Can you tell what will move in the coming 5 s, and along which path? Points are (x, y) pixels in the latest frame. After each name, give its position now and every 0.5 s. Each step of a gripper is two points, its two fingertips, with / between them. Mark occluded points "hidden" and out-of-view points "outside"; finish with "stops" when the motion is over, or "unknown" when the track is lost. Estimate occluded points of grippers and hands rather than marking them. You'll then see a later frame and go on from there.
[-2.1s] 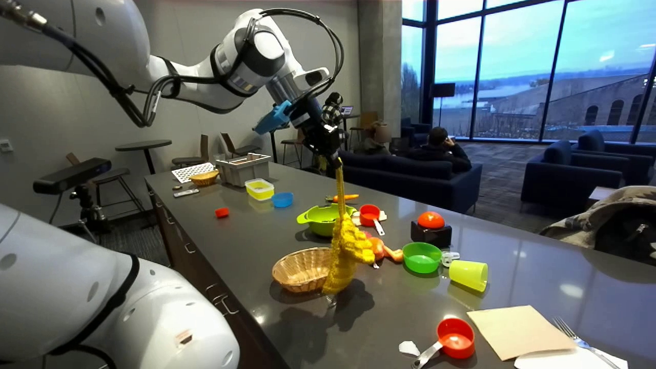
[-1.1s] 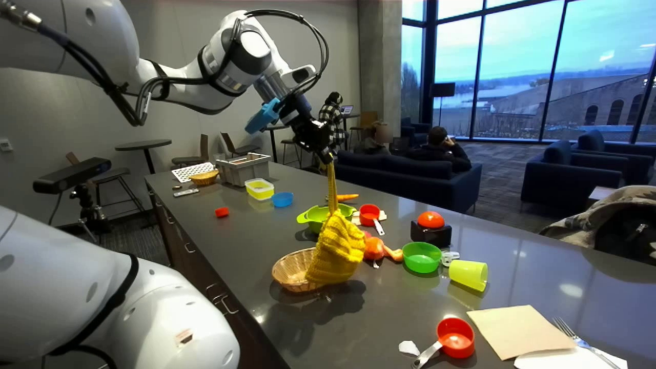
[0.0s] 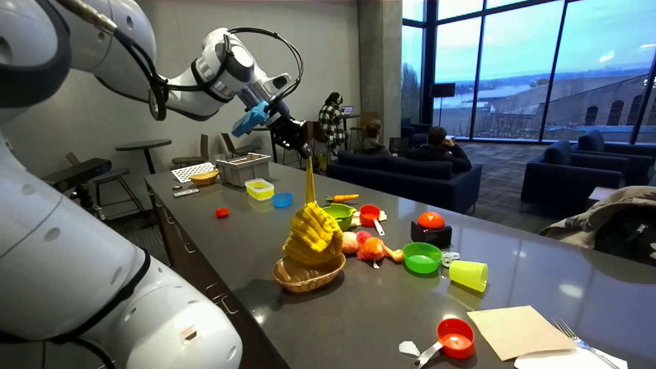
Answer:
yellow knitted cloth: (313, 235) (309, 240) (304, 254) (304, 259) stops
gripper: (309, 157)/(308, 157) (295, 163)/(295, 163) (291, 185)/(290, 185) (291, 202)/(289, 202) (291, 202)/(288, 202) (301, 191)/(292, 192) (310, 178)/(292, 183) (330, 172)/(310, 178) (350, 175)/(327, 180) (368, 184)/(344, 191) (388, 191)/(364, 199)

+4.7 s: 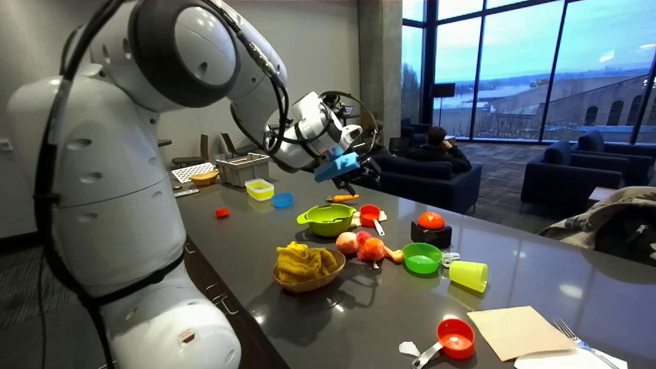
gripper: (378, 186)/(355, 194) (387, 195)/(364, 203) (385, 196)/(362, 204) (380, 211)/(357, 218) (376, 224)/(353, 229) (373, 232)/(350, 235) (366, 235)/(355, 236) (361, 237)/(360, 237) (361, 235)/(360, 235) (359, 231)/(358, 231) (358, 230)/(358, 230)

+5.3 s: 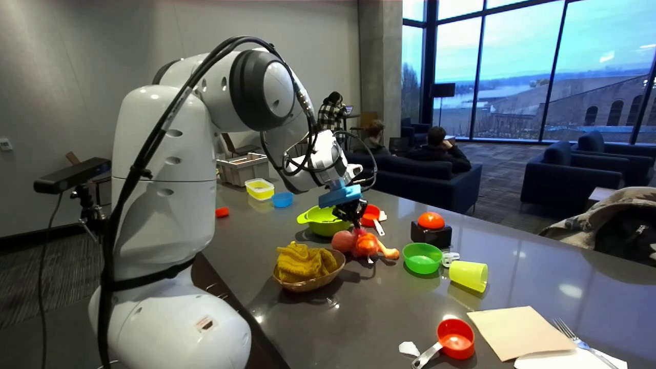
orange and pink plush doll: (362, 244) (365, 232) (362, 226) (349, 226) (330, 228) (318, 239) (310, 244) (305, 252) (305, 254) (310, 254) (314, 254)
gripper: (358, 226)/(358, 227) (362, 213)/(361, 214) (358, 207)/(358, 207) (347, 206)/(347, 207) (328, 208)/(327, 208) (313, 220)/(313, 221) (306, 223)/(305, 223) (301, 229)/(300, 229) (299, 235)/(298, 235) (312, 244)/(311, 244) (315, 244)/(315, 244)

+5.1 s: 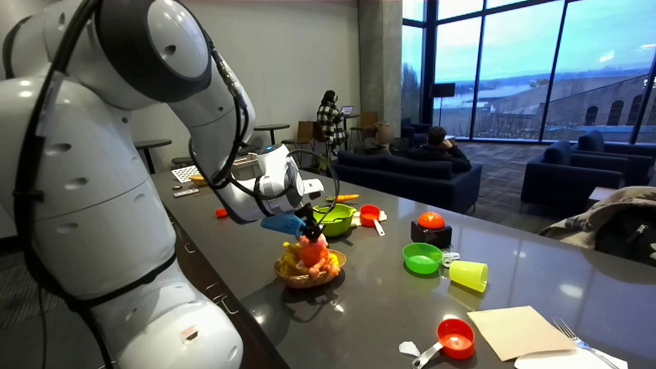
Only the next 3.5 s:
gripper: (316, 244)/(315, 243) (322, 243)/(310, 240) (327, 241)/(306, 237) (332, 236)/(310, 233) (352, 236)/(329, 234) (365, 235)/(343, 232) stops

